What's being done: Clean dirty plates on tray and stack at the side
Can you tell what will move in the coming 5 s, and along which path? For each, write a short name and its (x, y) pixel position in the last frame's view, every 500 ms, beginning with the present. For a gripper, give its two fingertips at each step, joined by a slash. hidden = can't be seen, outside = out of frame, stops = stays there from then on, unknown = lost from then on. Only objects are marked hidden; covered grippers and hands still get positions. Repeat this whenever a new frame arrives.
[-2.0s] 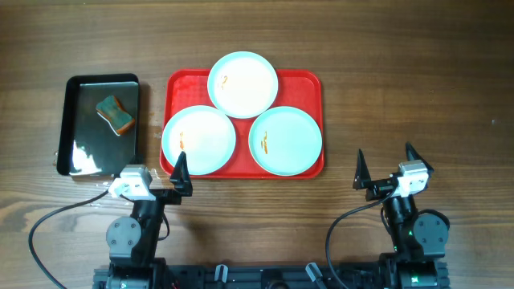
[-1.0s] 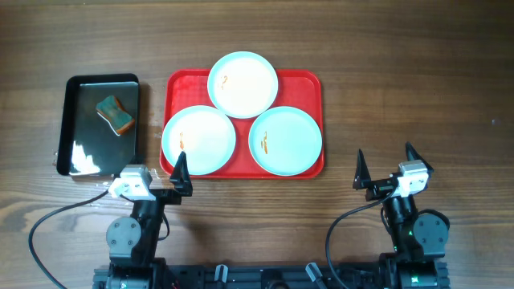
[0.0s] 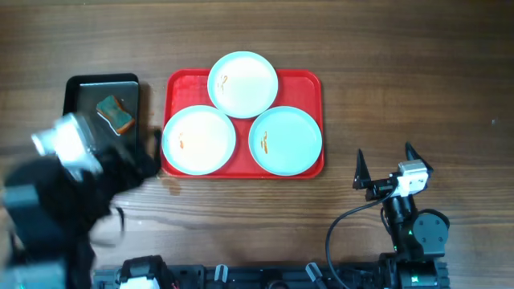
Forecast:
green and orange sponge: (116, 115) (116, 115) (116, 115) (116, 115) (115, 117) (114, 125) stops
robot's left gripper: (121, 141)/(162, 126) (94, 107)/(121, 92) (93, 130)/(113, 114) (101, 120)/(121, 106) (104, 128)/(121, 117) (100, 138)/(128, 120) (104, 137)/(123, 125) (107, 118)/(109, 117) (103, 141)/(124, 128) (108, 143)/(123, 134) (97, 139)/(127, 120)

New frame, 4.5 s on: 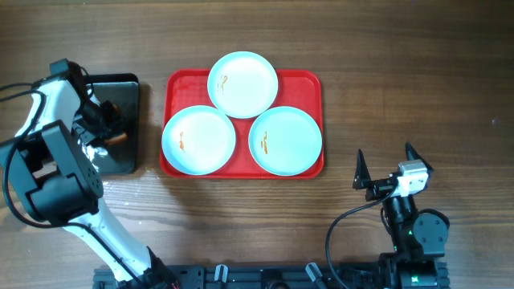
green and orange sponge: (113, 125) (112, 126) (111, 128) (86, 94) (88, 105) (94, 109) (94, 102) (95, 95) (70, 67) (82, 91) (77, 91)
robot's left gripper: (108, 143)/(123, 134) (97, 139)/(127, 120) (105, 133)/(120, 124) (101, 112)/(101, 112) (91, 107)/(91, 107) (56, 65)/(56, 65) (58, 44)/(59, 44) (90, 90)/(90, 90) (92, 84)/(92, 84) (89, 89)/(89, 89) (76, 92)/(76, 92)
robot's right gripper: (360, 150)/(404, 143) (360, 150)/(404, 143) (360, 150)/(404, 143) (360, 150)/(404, 143) (360, 150)/(404, 143) (360, 150)/(404, 143) (360, 150)/(404, 143) (360, 150)/(404, 143) (357, 151)/(400, 143) (361, 152)/(361, 136) (260, 116)/(289, 104)

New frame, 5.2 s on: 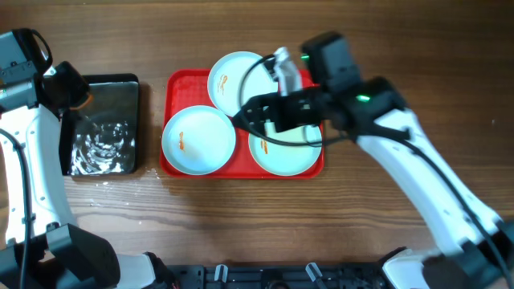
green and orange sponge: (77, 88) (94, 92) (105, 101) (120, 103) (165, 125) (190, 133) (188, 140) (190, 132) (202, 128) (171, 125) (155, 124)
robot's left gripper: (74, 89)/(74, 89) (99, 93)/(99, 93) (102, 103)/(102, 103) (122, 103)/(122, 103) (172, 127)/(172, 127) (188, 138)/(188, 138) (185, 146)/(185, 146) (181, 123)/(181, 123) (199, 132)/(199, 132) (157, 136)/(157, 136) (146, 113)/(146, 113)
robot's right gripper: (232, 124)/(262, 116) (220, 126)/(245, 121) (220, 130)/(236, 126) (231, 131)/(236, 130) (233, 136)/(233, 136) (234, 140)/(234, 140) (234, 141)/(234, 141) (234, 142)/(235, 142) (234, 142)/(235, 141) (232, 144)/(232, 144) (236, 129)/(236, 129)

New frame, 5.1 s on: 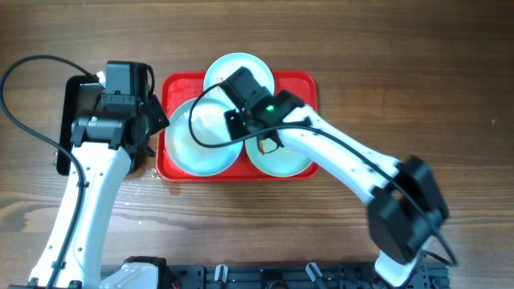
green and orange sponge: (153, 124) (146, 133) (144, 135) (145, 135) (145, 135) (146, 134) (148, 133) (150, 132) stops
light blue plate: (204, 136) (217, 112) (218, 87) (216, 92) (230, 94) (262, 99) (310, 106) (358, 112) (371, 114) stops
light blue plate: (239, 86) (239, 86) (239, 86) (239, 86) (239, 86) (239, 86) (239, 86) (239, 86) (239, 86) (229, 91) (210, 105)
robot's left gripper: (147, 117)/(147, 117) (135, 131)/(135, 131) (140, 131)/(140, 131) (141, 131)/(141, 131) (141, 131)/(141, 131) (142, 131)/(142, 130) (142, 131)/(142, 130) (145, 129)/(145, 129) (146, 129)/(146, 129) stops
robot's right gripper: (241, 122)/(241, 122) (254, 102)/(254, 101) (249, 83)/(249, 83) (235, 101)/(236, 101) (245, 112)/(245, 112) (380, 90)/(381, 91) (379, 98)/(406, 119) (288, 98)/(322, 103) (254, 62)/(280, 62) (265, 80)/(273, 80) (239, 103)/(239, 103)

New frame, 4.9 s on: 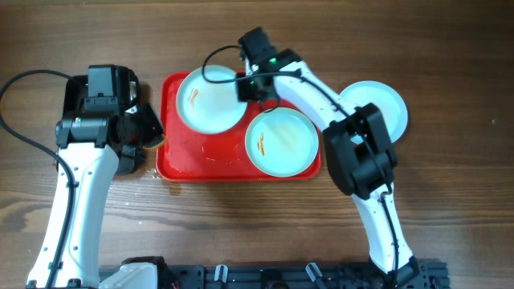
green and orange sponge: (153, 131) (157, 128) (190, 131) (198, 138) (172, 140) (172, 142) (173, 144) (163, 120) (167, 126) stops
light blue plate: (212, 100) (200, 137) (200, 137) (200, 138) (198, 139) (198, 140) (198, 141) (201, 132) (235, 88) (237, 68) (256, 68)
robot's left gripper: (150, 128)/(150, 128) (155, 125)/(155, 125) (189, 133)/(189, 133) (199, 140)/(199, 140) (164, 132)/(164, 132) (195, 128)/(195, 128) (166, 148)/(166, 148) (159, 116)/(159, 116) (164, 122)/(164, 122) (162, 125)/(162, 125) (162, 125)/(162, 125)
robot's right gripper: (243, 97)/(244, 97) (235, 133)/(235, 133) (235, 134)/(236, 134) (235, 134)/(236, 134) (234, 136)/(234, 136) (234, 136)/(235, 136) (232, 137)/(232, 137) (236, 125)/(236, 125) (266, 72)/(266, 72) (261, 63)/(261, 62) (248, 79)/(248, 79)

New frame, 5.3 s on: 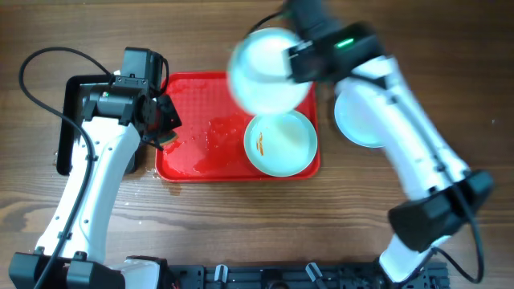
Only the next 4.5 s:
light blue plate: (270, 71) (363, 89) (370, 114) stops
robot's right gripper: (313, 63)/(313, 63) (421, 106)/(421, 106) (380, 105)/(395, 115) (311, 142)/(321, 143) (310, 141)/(320, 143) (311, 143)/(320, 144) (312, 145)/(317, 146) (310, 144)/(315, 145) (313, 144)/(319, 145) (307, 142)/(311, 143)

